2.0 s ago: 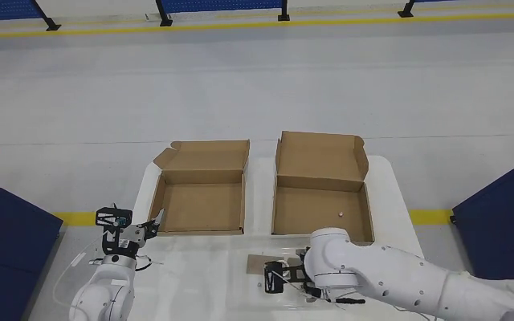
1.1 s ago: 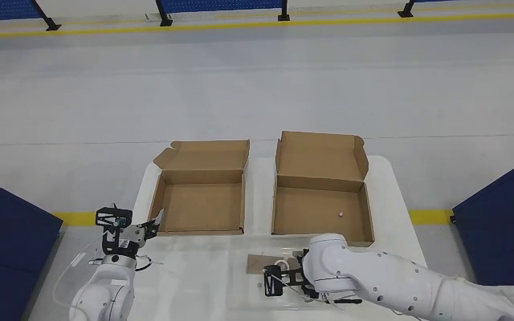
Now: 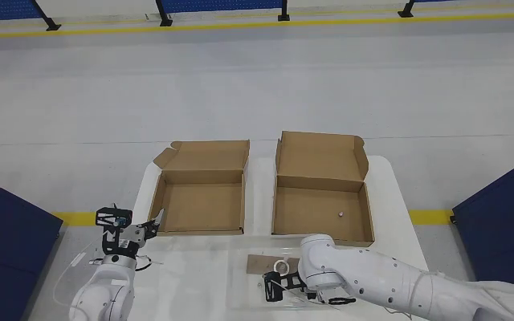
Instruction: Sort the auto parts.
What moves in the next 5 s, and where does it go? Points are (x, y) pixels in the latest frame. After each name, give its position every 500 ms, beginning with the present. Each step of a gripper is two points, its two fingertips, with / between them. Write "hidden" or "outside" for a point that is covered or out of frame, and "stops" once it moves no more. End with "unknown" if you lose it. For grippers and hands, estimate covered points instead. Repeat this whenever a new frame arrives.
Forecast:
robot's right gripper: (307, 297)/(303, 272) (305, 296)/(302, 273) (304, 295)/(301, 270) (304, 295)/(301, 271) (304, 286)/(303, 280) (301, 282)/(301, 276) (298, 280)/(298, 274) (295, 281)/(295, 275) (290, 277)/(290, 271) stops

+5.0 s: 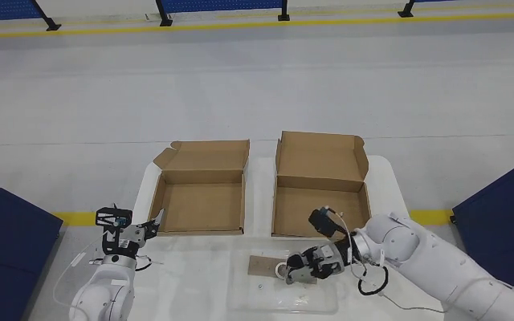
small metal cylinder: (287, 278) (291, 266) (292, 258) (312, 244) (343, 239) (406, 236) (421, 238) (365, 247) (436, 220) (411, 222) (401, 226)
robot's right gripper: (288, 276)/(287, 271) (298, 256)/(294, 253) (302, 248)/(298, 245) (322, 228)/(313, 226) (369, 215)/(355, 216) (429, 205)/(410, 209) (440, 200)/(421, 206) (383, 214)/(365, 218) (454, 182)/(434, 188) (434, 187)/(414, 191) (426, 191)/(405, 195)

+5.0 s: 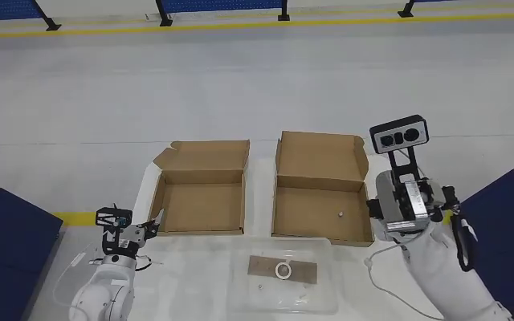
small metal cylinder: (401, 226) (382, 223) (363, 221) (352, 219) (346, 217) (340, 216) (341, 207) (341, 201) hidden hidden hidden
robot's right gripper: (426, 191)/(405, 195) (439, 184)/(418, 188) (371, 193)/(361, 193) (370, 207)/(363, 206) (341, 203)/(342, 202) (336, 209)/(339, 208) (339, 203)/(344, 202) (336, 200)/(341, 200) (333, 202)/(338, 201) (333, 206)/(338, 205) (327, 211)/(332, 210)

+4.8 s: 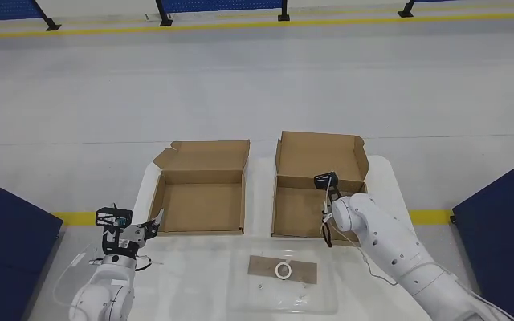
robot's left gripper: (117, 203)/(168, 209) (117, 203)/(168, 209) (117, 203)/(168, 209) (117, 203)/(168, 209) (117, 203)/(168, 209) (117, 203)/(168, 209) (117, 203)/(168, 209) (120, 192)/(173, 204) (142, 191)/(191, 217) (185, 202)/(221, 248) (222, 219)/(240, 275)
robot's right gripper: (328, 211)/(333, 210) (326, 211)/(330, 210) (324, 212)/(331, 210) (307, 208)/(345, 200) (310, 208)/(350, 202) (310, 211)/(346, 206) (323, 224)/(342, 219) (333, 228)/(345, 223) stops

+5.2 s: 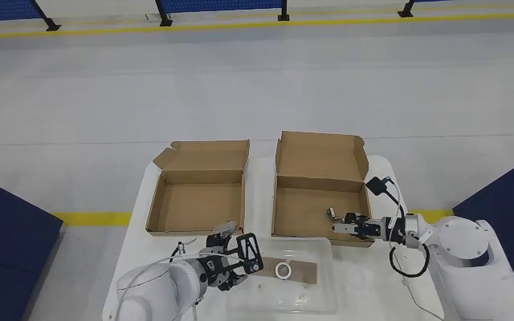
robot's left gripper: (232, 223)/(247, 281) (245, 233)/(256, 291) (269, 249)/(268, 314) (270, 254)/(268, 316) (269, 253)/(270, 312) (269, 251)/(271, 306) (274, 253)/(276, 306) (278, 258)/(282, 301) (282, 262)/(285, 286) (281, 259)/(284, 280) (280, 258)/(283, 276)

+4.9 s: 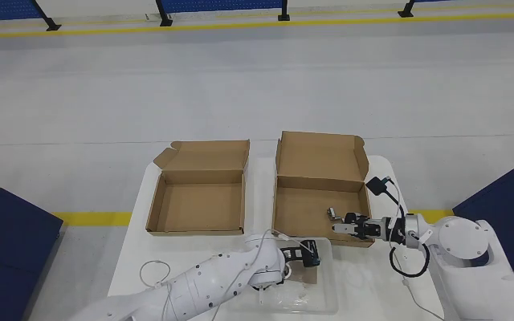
robot's left gripper: (281, 258)/(284, 276) (281, 260)/(284, 278) (279, 263)/(282, 284) (279, 266)/(282, 279) (278, 264)/(280, 277) (277, 266)/(279, 282) (277, 269)/(279, 275) (278, 270)/(278, 272) (280, 266)/(281, 267) (291, 262)/(292, 264) (289, 260)/(289, 262)

